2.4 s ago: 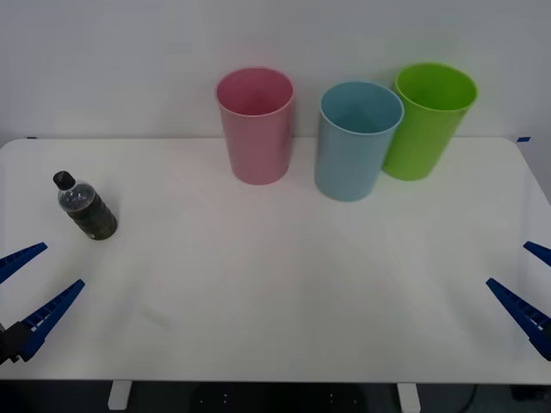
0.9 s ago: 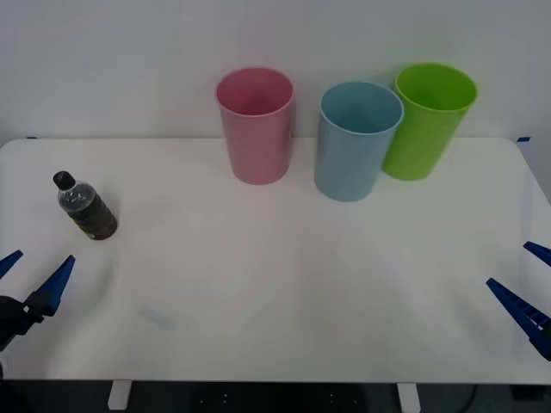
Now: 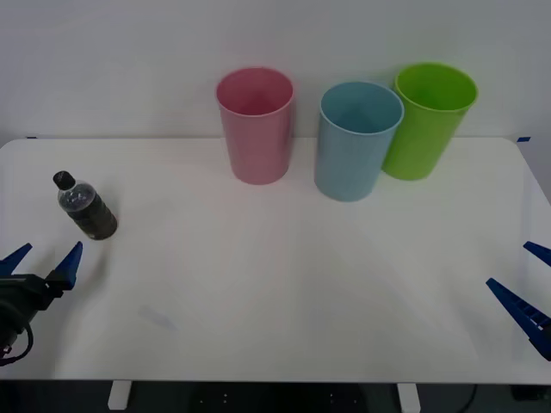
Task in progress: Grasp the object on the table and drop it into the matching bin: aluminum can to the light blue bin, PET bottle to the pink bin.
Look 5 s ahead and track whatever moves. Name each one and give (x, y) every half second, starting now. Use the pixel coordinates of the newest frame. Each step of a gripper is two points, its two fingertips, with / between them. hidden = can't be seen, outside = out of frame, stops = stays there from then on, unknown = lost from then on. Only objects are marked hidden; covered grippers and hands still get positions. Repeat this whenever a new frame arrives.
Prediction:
PET bottle with black cap: (87, 208) (87, 208) (87, 208) (87, 208) (87, 208) (88, 207) (90, 203) (96, 178) (104, 148) (122, 112) (150, 72)
robot's left gripper: (76, 245)/(28, 248) (92, 228)/(46, 231) (104, 214)/(59, 216) (108, 205)/(63, 207) (110, 203)/(66, 205) (94, 204)/(83, 204) (98, 201)/(89, 201) (104, 176)/(95, 175) (113, 144)/(104, 143) (130, 109)/(122, 108) (160, 63)/(151, 63)

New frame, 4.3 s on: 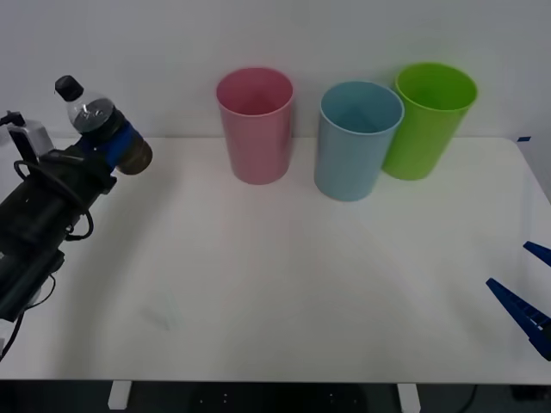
PET bottle with black cap: (108, 130) (137, 91) (166, 55) (203, 43) (226, 33) (246, 26) (255, 54) (260, 108) (261, 118) (262, 128) (262, 135)
robot's left gripper: (121, 125)/(112, 124) (147, 87)/(138, 86) (181, 48)/(172, 47) (213, 37)/(203, 36) (236, 28)/(226, 27) (257, 21)/(247, 19) (265, 18)/(247, 16) (281, 16)/(229, 12) (260, 22)/(212, 24) (212, 45)/(168, 46) (153, 79)/(113, 75)

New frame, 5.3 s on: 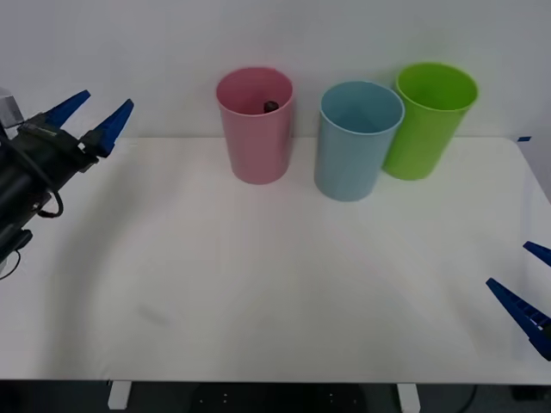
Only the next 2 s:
robot's left gripper: (124, 103)/(84, 95) (81, 158)/(37, 140) (42, 214)/(2, 188) (23, 247)/outside (8, 263)/outside

